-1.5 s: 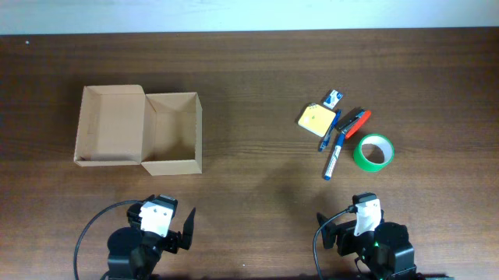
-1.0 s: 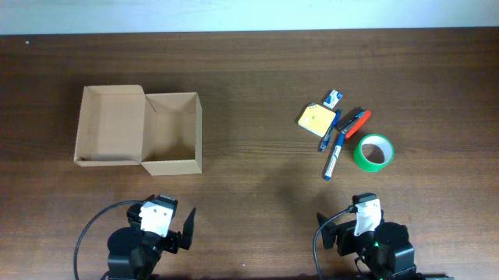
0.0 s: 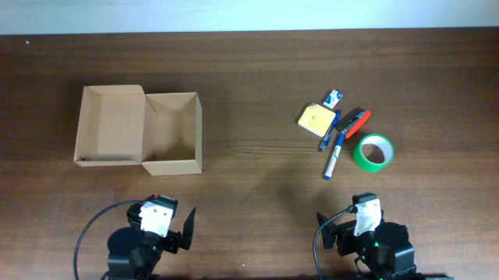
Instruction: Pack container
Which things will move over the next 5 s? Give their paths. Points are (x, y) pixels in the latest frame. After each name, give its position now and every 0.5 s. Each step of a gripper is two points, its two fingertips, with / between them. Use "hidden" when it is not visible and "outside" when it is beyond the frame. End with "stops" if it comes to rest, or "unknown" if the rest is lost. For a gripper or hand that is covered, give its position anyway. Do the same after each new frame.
open cardboard box: (139, 129) (139, 129) (139, 129) (139, 129) (139, 129) (139, 129) (139, 129) (139, 129) (139, 129) (144, 120) (182, 108)
robot's left gripper: (156, 198)/(194, 210) (158, 198)/(195, 211) (170, 180)/(206, 197) (164, 173)/(201, 188) (156, 156)/(193, 159) (166, 123)/(204, 126) (177, 124)/(213, 128) (180, 126)/(215, 130) (194, 135)/(212, 138) (202, 133)/(202, 133) (215, 130)/(215, 130)

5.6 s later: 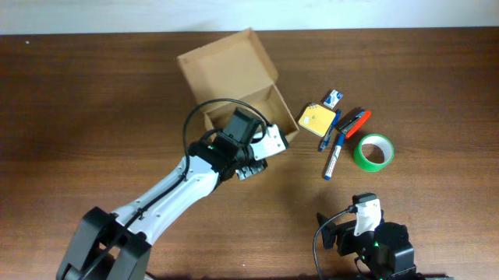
open cardboard box: (238, 95) (255, 111) (253, 116) (253, 115) (254, 121) stops
robot's left gripper: (259, 152)/(259, 152) (263, 167)/(263, 167) (258, 169)/(258, 169) (257, 168)/(257, 168) (254, 152)/(258, 181) (249, 122)/(265, 163) (197, 142)/(238, 153) (201, 151)/(239, 145) (219, 153)/(222, 153) (216, 151)/(216, 151) (214, 149)/(217, 149)

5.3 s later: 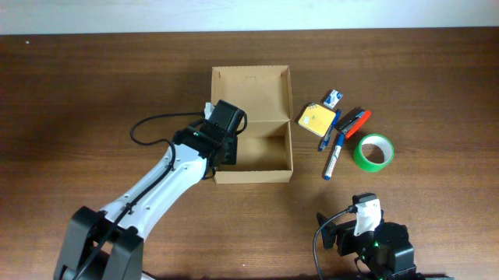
robot's left gripper: (204, 148)/(227, 149) (191, 134)/(225, 136) (165, 143)/(212, 165) (168, 161)/(212, 190) stops
robot's right gripper: (319, 216)/(353, 206) (319, 216)/(353, 206) (319, 216)/(353, 206) (319, 216)/(353, 206) (319, 216)/(353, 206) (316, 206)/(348, 198) (315, 195)/(339, 193) (336, 162)/(372, 163) (359, 114)/(403, 121) (387, 118)/(426, 131) (377, 131)/(411, 140)

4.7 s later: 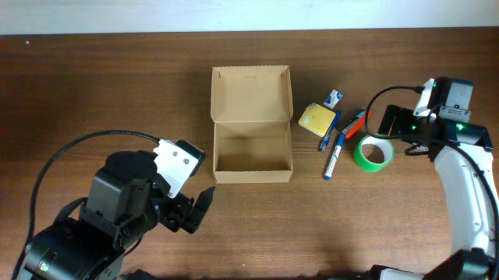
green tape roll: (373, 152) (373, 152) (373, 152) (373, 152) (373, 152) (373, 151) (373, 133) (356, 105) (307, 117) (258, 130) (248, 141)
robot's left gripper: (169, 161)/(212, 190) (168, 162)/(211, 191) (170, 183)/(208, 217) stops
robot's right gripper: (384, 121)/(422, 132) (376, 135)/(407, 143) (376, 138)/(407, 145) (375, 143)/(406, 149) (372, 153)/(399, 157) (386, 155)/(387, 155) (399, 132)/(399, 132) (355, 98)/(355, 98) (286, 103)/(286, 103) (259, 124)/(260, 124) (262, 134)/(263, 134)

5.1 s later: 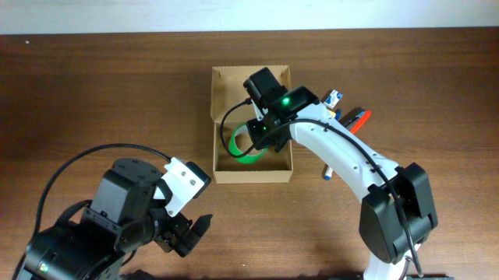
green tape roll: (249, 144) (241, 149) (237, 152) (236, 152) (235, 151) (235, 151) (235, 151) (235, 151) (235, 152) stops
robot's right gripper: (263, 138)/(263, 138) (253, 146)/(253, 146) (252, 150)/(252, 150) (246, 151)/(259, 148) (245, 144)/(259, 141) (270, 124)/(284, 122) (247, 145)/(251, 144) (241, 157)/(241, 157) (237, 164)/(237, 164) (236, 169)/(236, 169) (231, 160)/(231, 160)

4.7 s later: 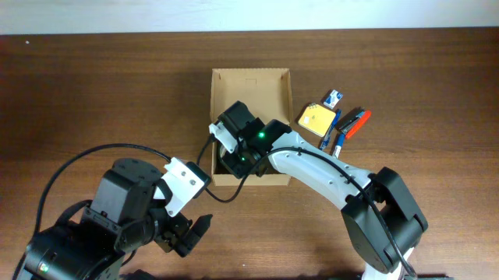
robot's right gripper: (232, 162)/(232, 162) (233, 163)/(233, 163) (234, 165)/(234, 165) (237, 152)/(237, 152) (290, 125)/(290, 125) (306, 134)/(306, 134) (313, 149)/(314, 149) (305, 156)/(305, 156) (300, 163)/(300, 163) (296, 163)/(296, 163) (326, 129)/(332, 130)

